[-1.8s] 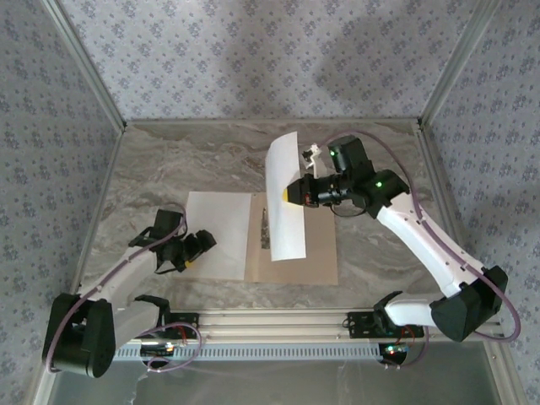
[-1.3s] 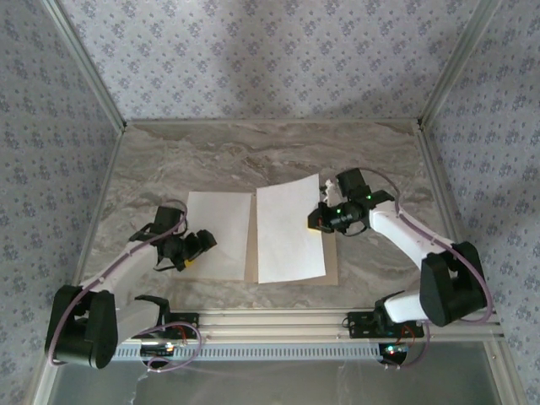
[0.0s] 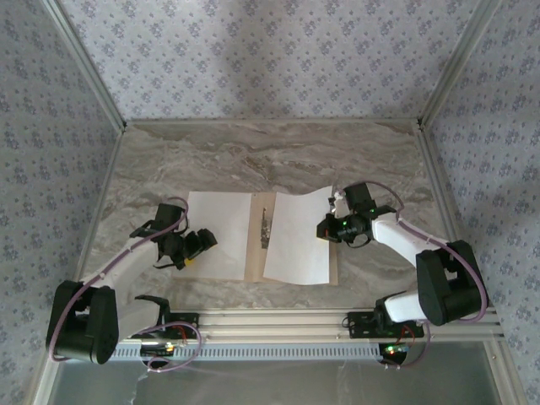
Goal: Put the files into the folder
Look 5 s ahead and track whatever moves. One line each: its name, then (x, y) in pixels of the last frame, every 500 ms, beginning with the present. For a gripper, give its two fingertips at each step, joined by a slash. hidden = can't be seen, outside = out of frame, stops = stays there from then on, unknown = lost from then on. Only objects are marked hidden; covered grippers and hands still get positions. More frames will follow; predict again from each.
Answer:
robot's right gripper: (316, 235)/(317, 235) (316, 236)/(316, 236) (314, 235)/(314, 235) (316, 229)/(316, 229) (314, 229)/(314, 229) (313, 230)/(315, 230) (313, 230)/(315, 230) (315, 229)/(315, 229) (315, 232)/(315, 232) (313, 231)/(321, 234) (317, 231)/(333, 235)

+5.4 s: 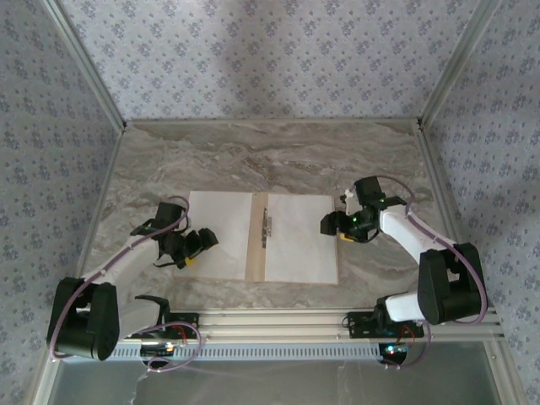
white sheet of paper: (301, 238) (301, 238) (306, 234) (310, 231) (312, 230) (315, 228) (316, 228) stops
tan folder with metal clip: (259, 237) (259, 237) (264, 234) (268, 232) (270, 230) (272, 229) (273, 229) stops
robot's left gripper: (196, 258)/(215, 244) (197, 257)/(215, 244) (206, 263)/(225, 250) (217, 260)/(236, 247) (220, 254)/(242, 243) (245, 212)/(269, 211) (273, 200)/(293, 202) (282, 206)/(299, 207) (280, 214)/(297, 216) (233, 205)/(254, 203) (210, 250)/(226, 246)
robot's right gripper: (322, 231)/(340, 236) (318, 226)/(335, 232) (318, 224)/(334, 230) (321, 223)/(337, 230) (325, 221)/(341, 228) (326, 215)/(342, 222) (326, 214)/(340, 222) (325, 215)/(340, 223) (323, 217)/(338, 225) (324, 215)/(339, 222) (327, 209)/(343, 217)

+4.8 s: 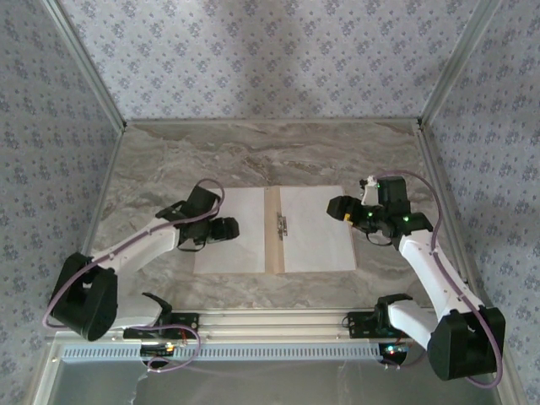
white sheet of paper: (316, 228) (325, 223) (334, 217) (340, 214) stops
tan folder with metal clip: (273, 229) (283, 224) (292, 220) (298, 217) stops
robot's left gripper: (214, 236)/(234, 231) (211, 260)/(224, 256) (236, 252)/(248, 248) stops
robot's right gripper: (327, 208)/(344, 217) (324, 208)/(341, 216) (313, 209)/(332, 214) (304, 209)/(317, 211) (304, 211)/(310, 212) stops

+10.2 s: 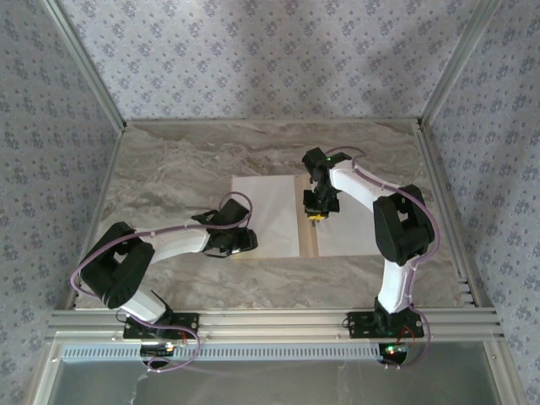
robot's right gripper: (314, 217)/(316, 218) (315, 220)/(317, 220) (316, 221)/(318, 221) (317, 222)/(319, 222) (318, 224)/(320, 224) (318, 224)/(319, 224) (317, 225)/(319, 225) (317, 225)/(318, 225) (317, 225)/(318, 225) (316, 222)/(318, 222) (310, 198)/(322, 199)

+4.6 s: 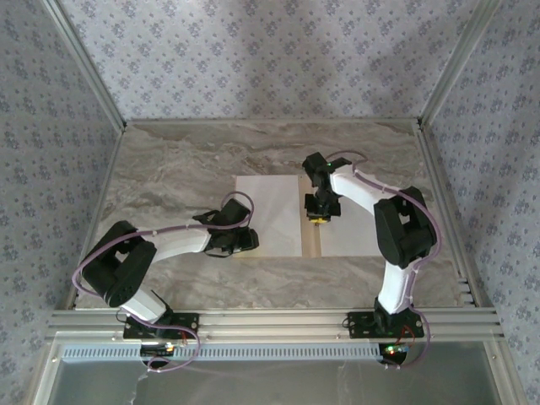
white sheet of paper: (351, 215) (345, 217) (333, 224) stops
tan folder with metal clip: (309, 215) (303, 217) (291, 223) stops
robot's left gripper: (244, 247)/(254, 245) (238, 248)/(248, 246) (223, 252)/(244, 248) (210, 233)/(240, 229) (187, 243)/(216, 235) (202, 260)/(219, 253) (208, 263)/(220, 257) (209, 264)/(219, 259) (210, 263)/(216, 259) stops
robot's right gripper: (315, 220)/(319, 220) (311, 193)/(324, 194) (320, 193)/(344, 193) (327, 195)/(350, 198) (324, 194)/(346, 197) (317, 200)/(338, 203) (316, 200)/(336, 203) (308, 201)/(328, 203) (305, 201)/(325, 203) stops

